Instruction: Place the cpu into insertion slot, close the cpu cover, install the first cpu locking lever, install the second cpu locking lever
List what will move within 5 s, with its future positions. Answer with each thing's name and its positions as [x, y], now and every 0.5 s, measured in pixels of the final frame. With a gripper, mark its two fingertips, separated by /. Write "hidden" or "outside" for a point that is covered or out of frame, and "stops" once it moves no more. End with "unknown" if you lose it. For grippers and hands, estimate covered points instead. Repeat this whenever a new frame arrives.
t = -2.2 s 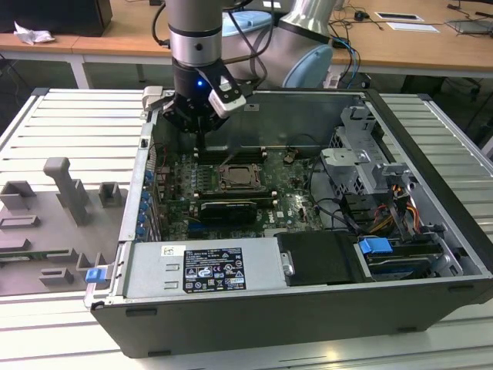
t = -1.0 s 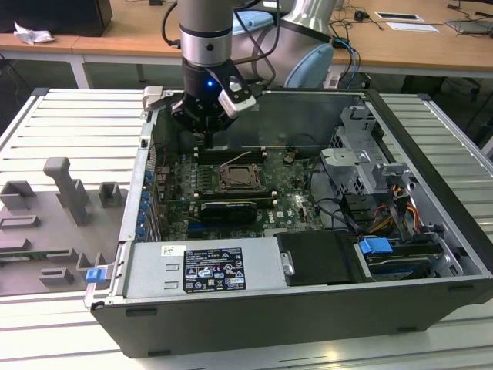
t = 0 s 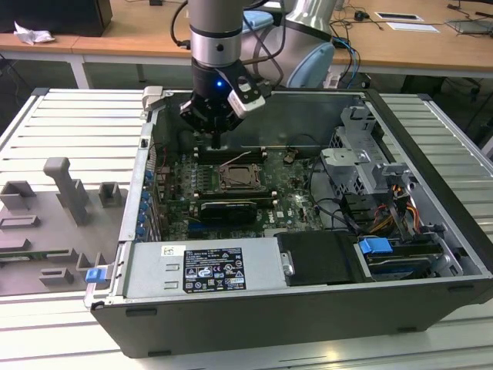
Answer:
gripper: [216, 150]/[215, 150] [218, 150]/[218, 150] [221, 150]/[220, 150] [224, 151]/[224, 151] [225, 150]/[225, 150] [227, 153]/[227, 153] [229, 156]/[228, 156] [230, 157]/[230, 157] [233, 156]/[233, 156] [239, 158]/[239, 158] [244, 163]/[244, 163]

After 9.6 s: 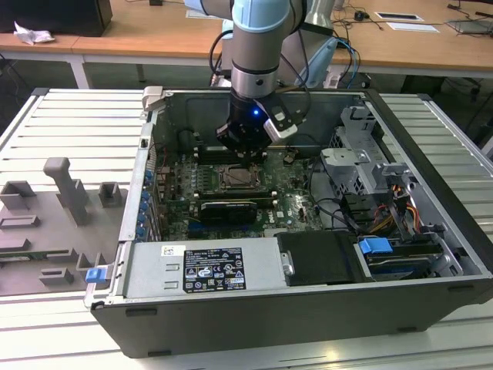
gripper: [245, 168]/[245, 168] [245, 167]/[245, 167] [245, 168]/[245, 168] [245, 168]/[245, 168] [245, 164]/[245, 164] [243, 160]/[242, 160] [239, 156]/[239, 156] [239, 156]/[239, 156] [240, 156]/[240, 156] stops

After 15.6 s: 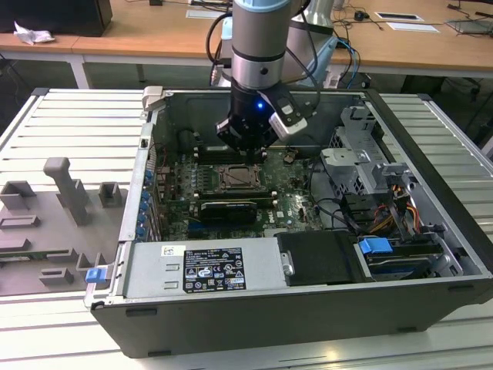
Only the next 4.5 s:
gripper: [249, 166]/[248, 166] [249, 167]/[249, 167] [249, 170]/[249, 170] [250, 171]/[249, 171] [250, 172]/[250, 172] [250, 173]/[250, 173] [250, 175]/[250, 175] [251, 177]/[250, 177] stops

